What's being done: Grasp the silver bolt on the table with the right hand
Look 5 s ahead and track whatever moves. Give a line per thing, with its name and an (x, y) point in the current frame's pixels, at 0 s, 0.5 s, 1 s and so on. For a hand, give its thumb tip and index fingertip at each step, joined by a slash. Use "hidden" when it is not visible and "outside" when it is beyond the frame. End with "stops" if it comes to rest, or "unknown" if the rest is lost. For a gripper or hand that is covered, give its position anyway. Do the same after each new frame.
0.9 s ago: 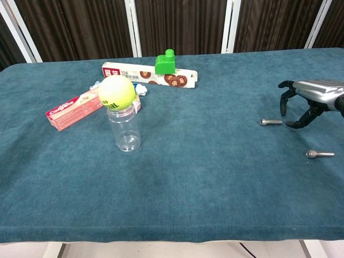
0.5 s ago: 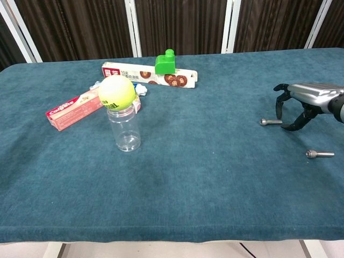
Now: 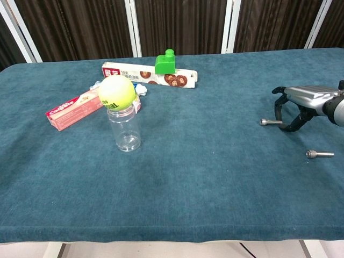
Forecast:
silver bolt: (270, 123) (268, 121) (262, 117) stops
silver bolt: (319, 154) (319, 154) (319, 154) (319, 154) (319, 154) (319, 154) (320, 155) (318, 151) (310, 148) (303, 146) (299, 146)
right robot hand: (280, 127)/(279, 122) (278, 122)/(277, 118) (270, 112)/(268, 108) (267, 113)/(261, 106) (316, 134)/(305, 122) (329, 154)/(318, 144) (329, 159)/(323, 152) (328, 154)/(324, 148) (320, 147)/(317, 142) (311, 144)/(308, 138) (304, 145)/(299, 139)

